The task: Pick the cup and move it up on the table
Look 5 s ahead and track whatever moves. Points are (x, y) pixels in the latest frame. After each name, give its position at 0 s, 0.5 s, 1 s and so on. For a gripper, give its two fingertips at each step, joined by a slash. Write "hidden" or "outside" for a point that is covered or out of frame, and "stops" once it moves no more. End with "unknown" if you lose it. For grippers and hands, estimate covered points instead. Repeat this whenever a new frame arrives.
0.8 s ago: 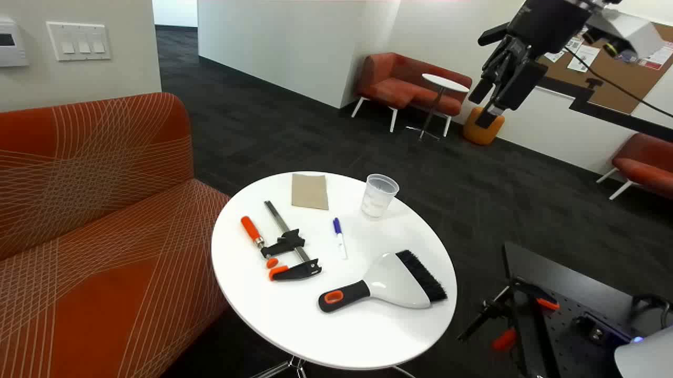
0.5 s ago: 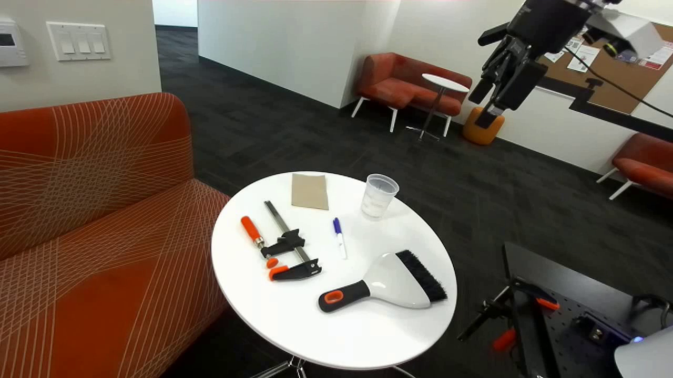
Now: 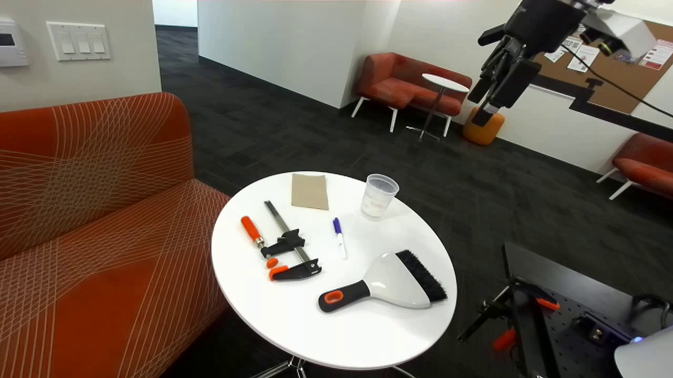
clear plastic cup: (379, 196) (379, 196) (379, 196) (379, 196) (379, 196) (379, 196) (379, 196) (378, 193) (374, 184) (361, 184) (345, 188)
gripper: (470, 100)/(475, 122) (444, 104)/(436, 118) (419, 134)/(405, 144) (414, 157)/(398, 166) (413, 158)/(396, 167) (409, 169)/(390, 176) (402, 183)/(386, 189) (393, 188)/(388, 191) (386, 183)/(385, 184) (368, 159)/(367, 160) (347, 167)/(346, 167)

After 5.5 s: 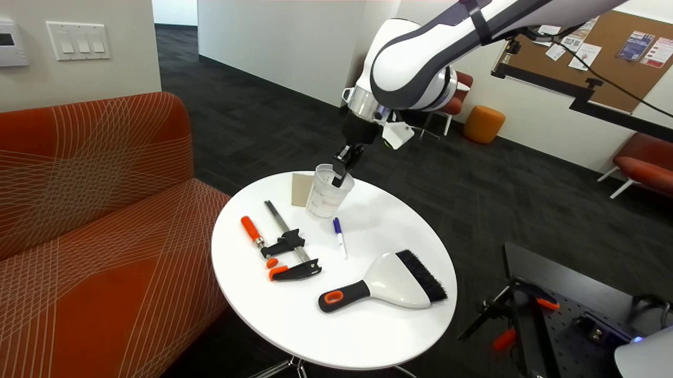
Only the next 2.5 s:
clear plastic cup: (329, 191) (323, 194) (317, 196) stops
gripper: (337, 184)/(336, 185) (328, 186)/(327, 187) (325, 189)/(325, 190) (324, 187)/(321, 190) (327, 173)/(315, 183) (340, 146)/(325, 157)

